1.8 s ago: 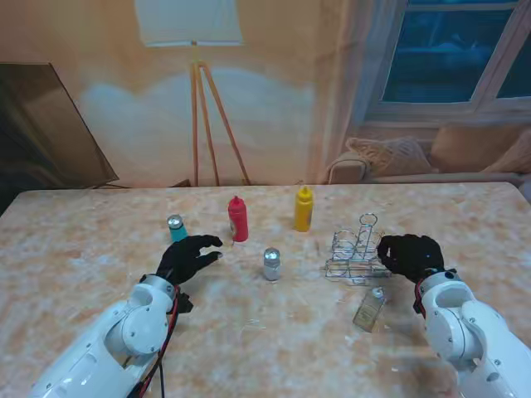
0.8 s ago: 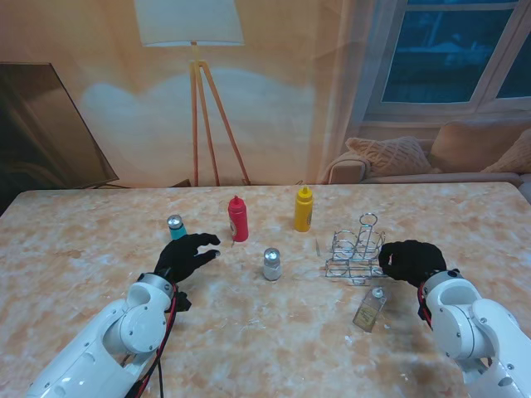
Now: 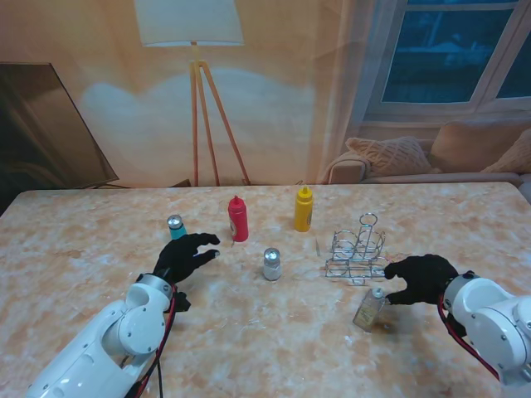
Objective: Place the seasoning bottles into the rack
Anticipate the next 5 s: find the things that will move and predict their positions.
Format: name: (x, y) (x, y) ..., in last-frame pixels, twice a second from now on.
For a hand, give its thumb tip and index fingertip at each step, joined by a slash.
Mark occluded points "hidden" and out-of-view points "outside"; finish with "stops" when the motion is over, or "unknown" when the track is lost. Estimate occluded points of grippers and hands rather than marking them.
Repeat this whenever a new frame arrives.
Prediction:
clear glass oil bottle: (369, 310) (369, 310) (369, 309) (368, 308) (366, 303) (364, 300) (364, 293) (361, 269) (361, 265) stops
right hand: (387, 299)/(387, 277) (376, 306)/(377, 279) (364, 310)/(368, 283) (363, 313)/(364, 288) (368, 312)/(358, 289) (367, 310)/(357, 286) (368, 302)/(358, 276) (363, 278)/(354, 253) stops

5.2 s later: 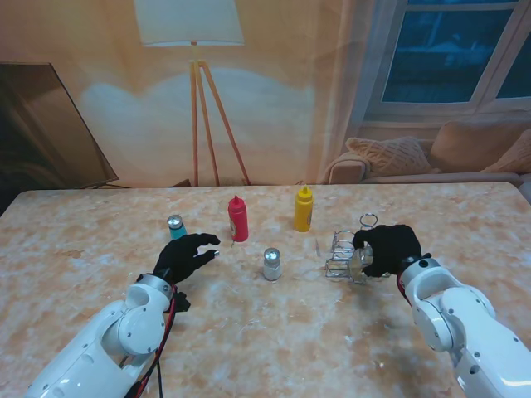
right hand: (363, 273)/(356, 248) (364, 273)/(358, 249) (364, 272)/(358, 247) (364, 268)/(359, 243) (363, 265)/(360, 240) (364, 266)/(360, 241) (366, 268)/(363, 242) (364, 267)/(362, 242) (365, 269)/(363, 245) (368, 272)/(368, 247) (367, 269)/(371, 242)

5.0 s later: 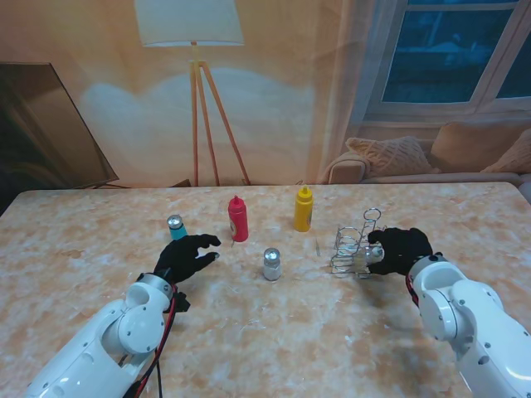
right hand: (367, 269)/(371, 242) (365, 266)/(370, 241) (366, 263)/(372, 238) (364, 254)/(368, 229) (348, 255)/(350, 230) (325, 261)/(324, 237) (297, 260)/(294, 238) (275, 262)/(269, 241) (269, 267)/(259, 246) (271, 267)/(260, 251) (273, 267)/(261, 256)

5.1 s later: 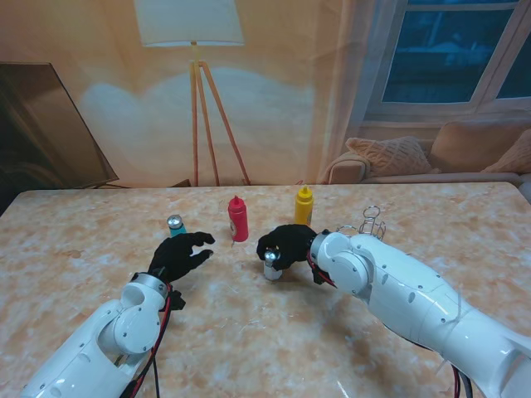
white salt shaker: (272, 265) (272, 268) (278, 268) (306, 266) (343, 262) (370, 266) (394, 265) (409, 258) (406, 252) (398, 249) (392, 248)
right hand: (274, 267)/(261, 257) (274, 269)/(264, 261) (282, 269)/(271, 261) (310, 269)/(298, 262) (347, 266)/(336, 258) (374, 271)/(363, 263) (398, 270)/(387, 262) (411, 265)/(402, 256) (408, 259)/(400, 249) (401, 255)/(393, 246) (395, 254)/(387, 244)

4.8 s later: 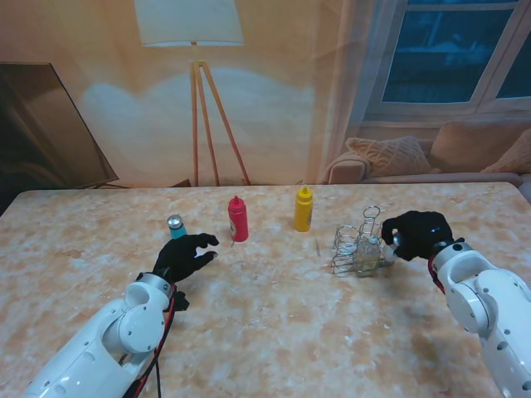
left hand: (217, 254)/(217, 244) (217, 254)/(218, 244) (217, 254)/(218, 244) (217, 254)/(218, 244) (217, 254)/(218, 244) (217, 254)/(218, 244) (217, 254)/(218, 244) (218, 255)/(220, 245) (223, 259)/(225, 248) (234, 247)/(238, 235) (246, 224)/(255, 204)
right hand: (396, 254)/(388, 244) (392, 254)/(386, 244) (389, 254)/(383, 245) (387, 256)/(382, 246) (389, 254)/(384, 243) (391, 251)/(387, 239) (382, 267)/(384, 260) (358, 271)/(357, 265) (353, 272)/(352, 265) stops

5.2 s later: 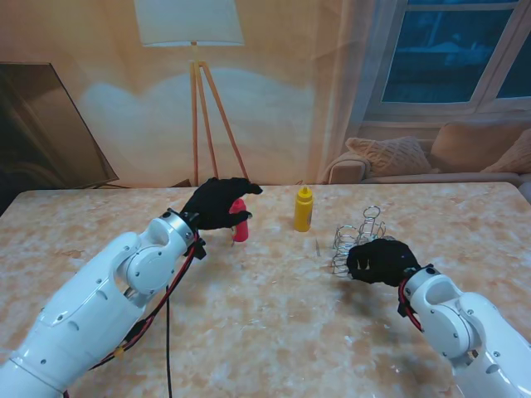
red ketchup bottle: (238, 220) (238, 220) (238, 220) (238, 220) (239, 221) (240, 223) (249, 225) (276, 219) (301, 212) (322, 209) (335, 210)
left hand: (251, 215)/(261, 192) (248, 220)/(260, 192) (247, 225)/(260, 194) (246, 226)/(259, 200) (243, 226)/(254, 209) (244, 228)/(251, 216) (251, 231)/(260, 217) (277, 224)/(289, 211) (303, 217)/(314, 203) (325, 213)/(335, 200) (339, 214)/(349, 201)
right hand: (352, 274)/(350, 267) (351, 274)/(350, 267) (351, 274)/(349, 267) (351, 275)/(349, 267) (351, 276)/(350, 268) (353, 278)/(351, 269) (355, 281)/(354, 272) (357, 283)/(354, 274) (362, 288)/(360, 279) (369, 293)/(367, 284) (369, 293)/(368, 284)

